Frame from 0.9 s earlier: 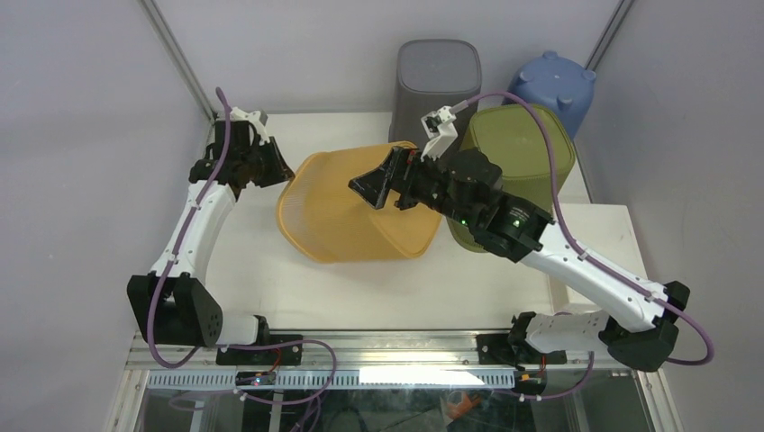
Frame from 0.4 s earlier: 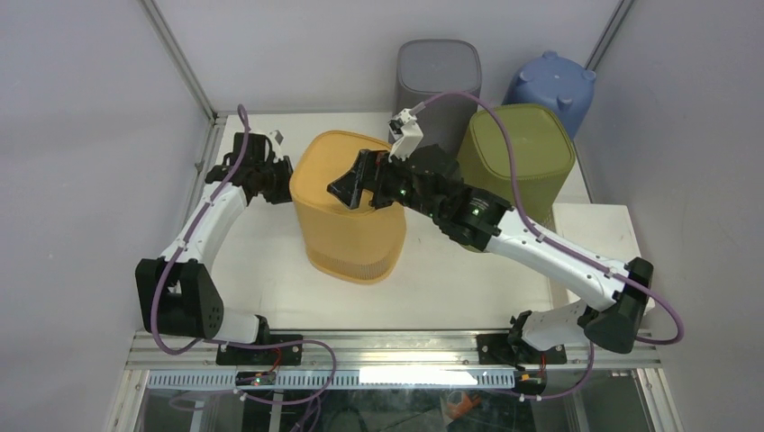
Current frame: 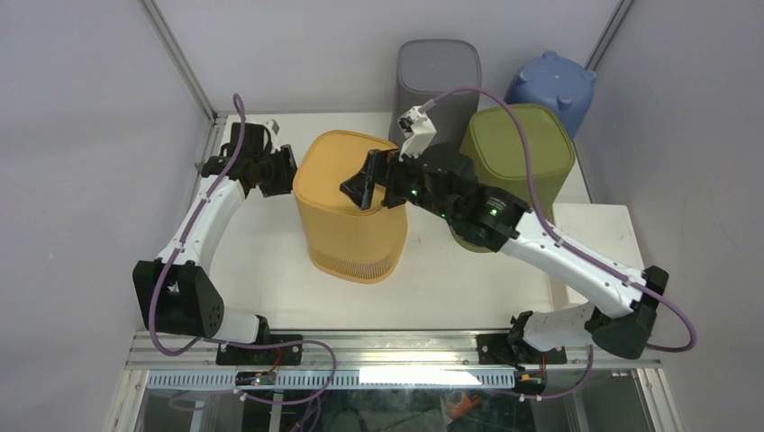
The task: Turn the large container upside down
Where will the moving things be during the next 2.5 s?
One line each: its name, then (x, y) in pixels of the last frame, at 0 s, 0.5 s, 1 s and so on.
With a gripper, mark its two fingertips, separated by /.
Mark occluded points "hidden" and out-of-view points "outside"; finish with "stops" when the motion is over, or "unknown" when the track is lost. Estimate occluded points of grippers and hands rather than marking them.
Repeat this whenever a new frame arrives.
large orange bin: (350, 204) (341, 196) (333, 187) (324, 169) (322, 161) (320, 155)
robot's left gripper: (290, 190)/(304, 186) (268, 149)/(293, 140) (249, 121)/(278, 110) (243, 121)/(278, 109) (262, 136)/(294, 127) (277, 143)/(307, 141)
robot's right gripper: (341, 184)/(374, 176) (392, 232)/(421, 210) (355, 250)/(383, 232) (342, 194)/(375, 187) (398, 193)/(436, 190) (407, 199)/(445, 196)

